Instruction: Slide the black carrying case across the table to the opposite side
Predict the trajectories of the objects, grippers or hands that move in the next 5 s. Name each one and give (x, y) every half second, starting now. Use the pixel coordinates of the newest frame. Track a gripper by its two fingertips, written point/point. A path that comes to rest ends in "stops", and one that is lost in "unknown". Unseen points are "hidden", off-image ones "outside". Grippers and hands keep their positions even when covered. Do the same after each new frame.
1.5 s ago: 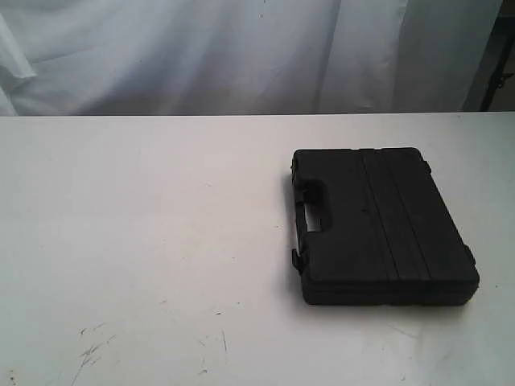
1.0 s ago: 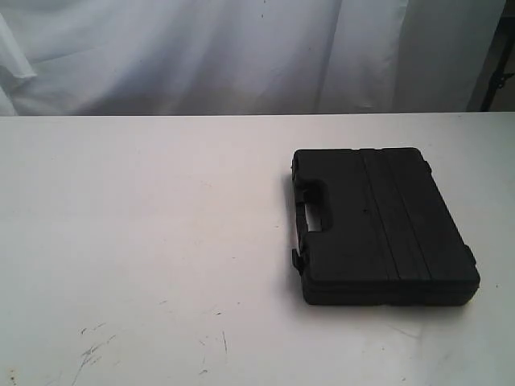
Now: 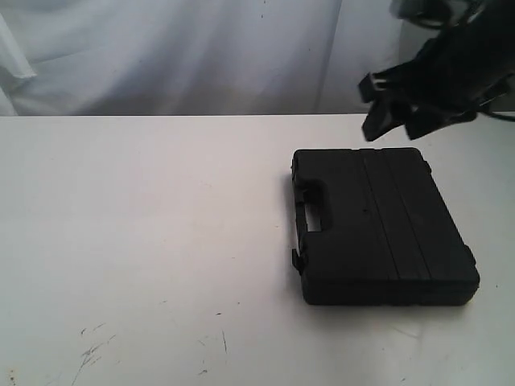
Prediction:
black carrying case: (379, 227) (379, 227) (379, 227) (379, 227) (379, 227) (376, 225) (372, 223) (369, 220) (314, 219) (286, 218) (276, 217)
robot's right gripper: (365, 135)/(406, 134) (288, 184)/(326, 181) (274, 197)/(311, 194) (278, 224)/(312, 221) (274, 226)/(308, 224) (282, 226)/(311, 223) (294, 230)/(306, 229) (283, 224)/(292, 223) (228, 207)/(237, 209) (203, 204)/(212, 206) (198, 196)/(207, 199)

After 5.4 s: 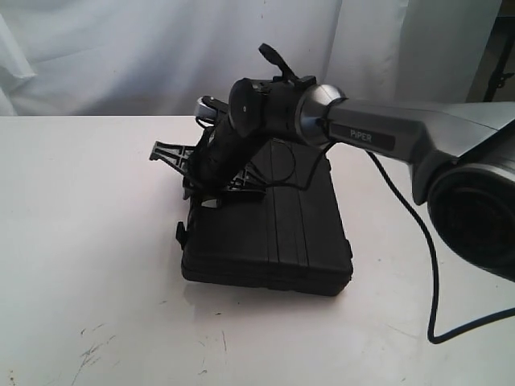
robot's right gripper: (186, 194)/(195, 197) (181, 198)/(190, 201) (173, 203)/(190, 209) (163, 199)/(194, 210) (171, 199)/(204, 208) (185, 180)/(212, 184) (182, 129)/(182, 129) (240, 143)/(240, 143) (310, 189)/(310, 189) (367, 164)/(367, 164) outside

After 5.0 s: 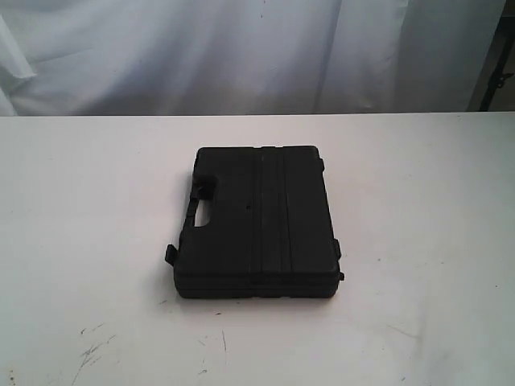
robot's left gripper: outside outside outside outside outside outside outside outside outside (27, 154)/(88, 142) (116, 164)/(169, 159)

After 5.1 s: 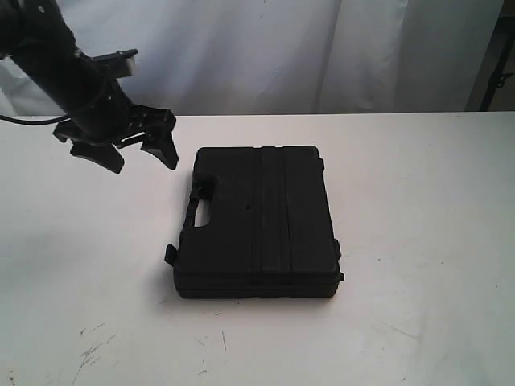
black carrying case: (257, 223) (257, 223) (257, 223) (257, 223) (257, 223) (257, 223) (257, 223) (254, 224) (246, 224) (223, 223) (199, 216)
robot's left gripper: (125, 169)/(177, 165) (153, 198)/(202, 197) (162, 220)/(211, 220) (160, 222)/(209, 223) (162, 222)/(202, 223) (166, 226)/(205, 226) (167, 231)/(205, 229) (189, 231)/(199, 230) (179, 228)/(189, 227) (159, 219)/(169, 219) (134, 206)/(145, 206)

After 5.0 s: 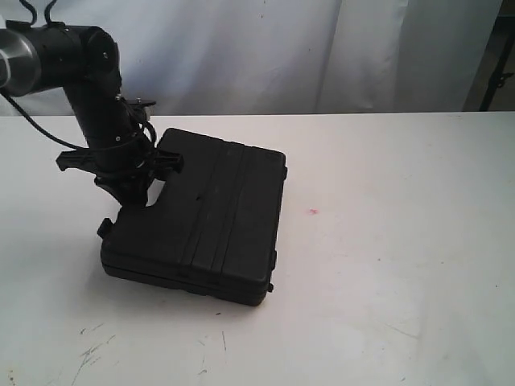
black carrying case: (199, 216) (179, 208) (168, 209) (141, 215) (142, 220) (142, 225) stops
robot's left gripper: (134, 206)/(145, 206) (115, 200)/(126, 200) (103, 204)/(114, 204) (71, 215)/(84, 214) (75, 225)/(87, 225) (75, 229)/(87, 229) (57, 229)/(98, 230) (51, 155)/(51, 155) outside outside outside

